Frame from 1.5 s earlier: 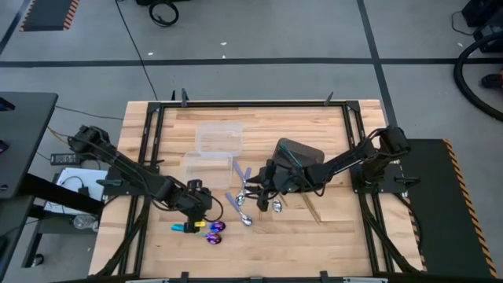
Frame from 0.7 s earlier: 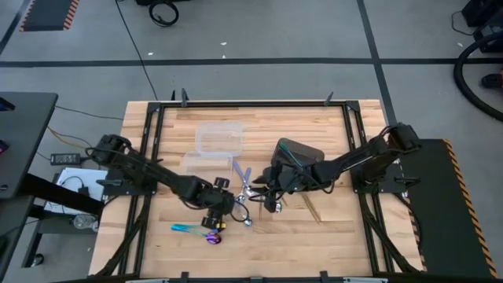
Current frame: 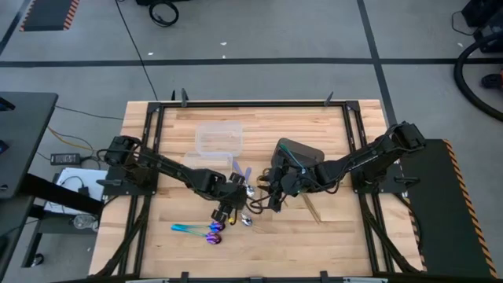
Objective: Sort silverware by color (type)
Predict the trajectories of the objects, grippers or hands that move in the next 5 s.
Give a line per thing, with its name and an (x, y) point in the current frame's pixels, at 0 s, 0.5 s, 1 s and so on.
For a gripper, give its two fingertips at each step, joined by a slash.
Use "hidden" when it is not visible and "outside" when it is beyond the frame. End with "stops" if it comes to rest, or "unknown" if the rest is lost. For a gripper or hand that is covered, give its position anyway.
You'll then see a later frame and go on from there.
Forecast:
silver spoon with lavender handle: (239, 210) (239, 209) (238, 208) (237, 208) (237, 209) (236, 209) (235, 208) (229, 202) (216, 191) (207, 182) (205, 176)
robot's left gripper: (240, 198)/(236, 207) (241, 201)/(235, 209) (235, 208)/(232, 212) (232, 205)/(228, 211) (229, 208)/(227, 210) (227, 207)/(225, 209) (232, 206)/(231, 208) (222, 200)/(221, 203) (207, 183)/(206, 186) (198, 174)/(197, 177) (197, 166)/(196, 168)

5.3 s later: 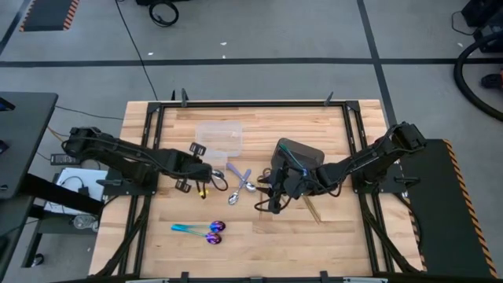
robot's left gripper: (200, 165)/(199, 167) (200, 164)/(198, 168) (203, 161)/(201, 169) (212, 165)/(211, 174) (224, 178)/(222, 187) (235, 182)/(232, 191) (242, 180)/(241, 189) (247, 180)/(244, 187) (245, 172)/(242, 178) (240, 169)/(237, 176) (239, 172)/(237, 177)
robot's right gripper: (256, 188)/(258, 181) (257, 188)/(259, 181) (256, 183)/(258, 176) (254, 175)/(256, 168) (252, 176)/(254, 169) (257, 181)/(259, 174) (262, 190)/(264, 183) (268, 194)/(271, 189) stops

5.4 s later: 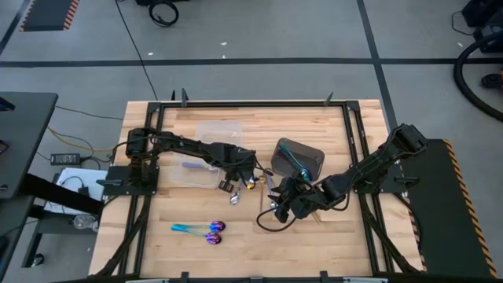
silver spoon with lavender handle: (243, 174) (244, 176) (244, 178) (244, 177) (244, 177) (244, 177) (244, 176) (237, 166) (222, 162) (207, 165) (200, 167)
robot's left gripper: (240, 173)/(239, 176) (241, 176)/(240, 179) (244, 171)/(244, 171) (244, 175)/(243, 177) (244, 175)/(242, 182) (238, 178)/(237, 180) (238, 178)/(237, 181) (234, 167)/(234, 170) (217, 161)/(217, 164) (202, 161)/(202, 164) (196, 166)/(197, 169)
robot's right gripper: (268, 196)/(271, 190) (266, 188)/(269, 182) (267, 173)/(270, 167) (268, 173)/(272, 166) (263, 181)/(266, 174) (261, 183)/(265, 177) (263, 178)/(267, 171) (265, 170)/(269, 163) (261, 177)/(265, 170) (257, 179)/(259, 172) (256, 180)/(259, 173)

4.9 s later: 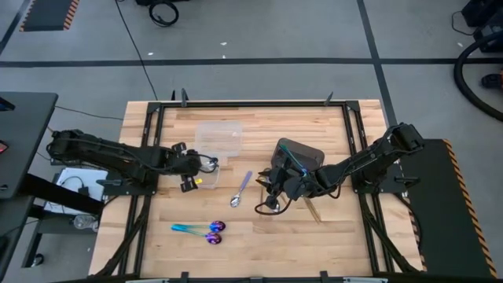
robot's left gripper: (195, 166)/(196, 169) (194, 167)/(196, 172) (200, 165)/(203, 173) (214, 167)/(216, 176) (230, 175)/(230, 184) (238, 181)/(239, 190) (239, 189)/(235, 196) (240, 204)/(238, 208) (240, 202)/(240, 206) (245, 198)/(245, 201) (245, 197)/(244, 201)
robot's right gripper: (256, 180)/(259, 173) (255, 181)/(258, 174) (255, 182)/(257, 176) (255, 185)/(258, 178) (256, 187)/(258, 181) (261, 186)/(263, 179) (263, 192)/(265, 185) (271, 202)/(271, 195) (288, 212)/(287, 201) (306, 205)/(308, 196) (315, 202)/(317, 195)

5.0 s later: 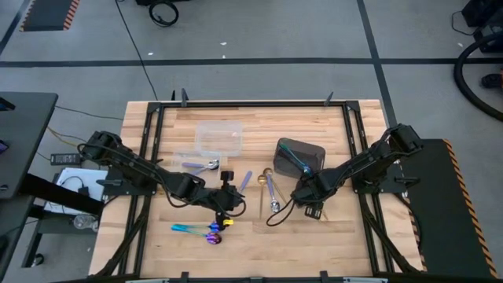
gold spoon: (313, 203) (314, 203) (315, 200) (316, 197) (312, 196) (298, 194) (274, 180) (256, 165) (237, 159) (229, 150) (226, 141)
robot's left gripper: (245, 197)/(244, 201) (244, 197)/(244, 201) (244, 197)/(244, 201) (244, 197)/(243, 201) (241, 198)/(241, 202) (235, 196)/(235, 200) (234, 201)/(233, 204) (231, 201)/(231, 204) (231, 201)/(232, 204) (227, 211)/(227, 214) (226, 199)/(227, 203)
robot's right gripper: (315, 202)/(317, 195) (316, 203)/(319, 196) (317, 202)/(318, 200) (315, 199)/(315, 198) (313, 199)/(313, 198) (304, 199)/(304, 198) (271, 180)/(271, 179) (248, 165)/(248, 164) (232, 158)/(232, 157) (214, 143)/(214, 142) (221, 146)/(221, 145)

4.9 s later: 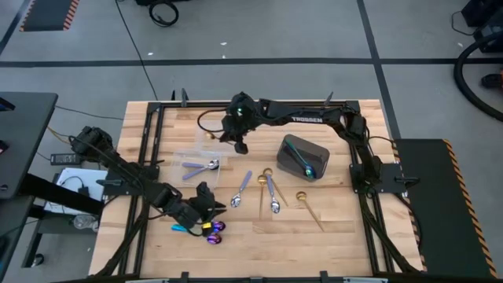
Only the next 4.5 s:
gold spoon: (226, 141) (226, 141) (226, 138) (228, 139) (229, 144) (229, 156) (227, 159) (227, 159) (227, 159) (222, 153)
robot's left gripper: (226, 207)/(227, 210) (223, 181)/(224, 184) (212, 173)/(213, 176) (216, 151)/(218, 155) (222, 148)/(222, 155) (225, 148)/(225, 154) (228, 153)/(227, 156) (228, 153)/(228, 154) (227, 154)/(227, 155) (222, 148)/(222, 148)
robot's right gripper: (220, 142)/(220, 141) (222, 141)/(222, 140) (220, 136)/(220, 135) (225, 139)/(226, 138) (232, 146)/(232, 146) (228, 159)/(229, 159) (225, 162)/(226, 162) (224, 161)/(225, 160) (227, 156)/(229, 152) (239, 149)/(242, 141)

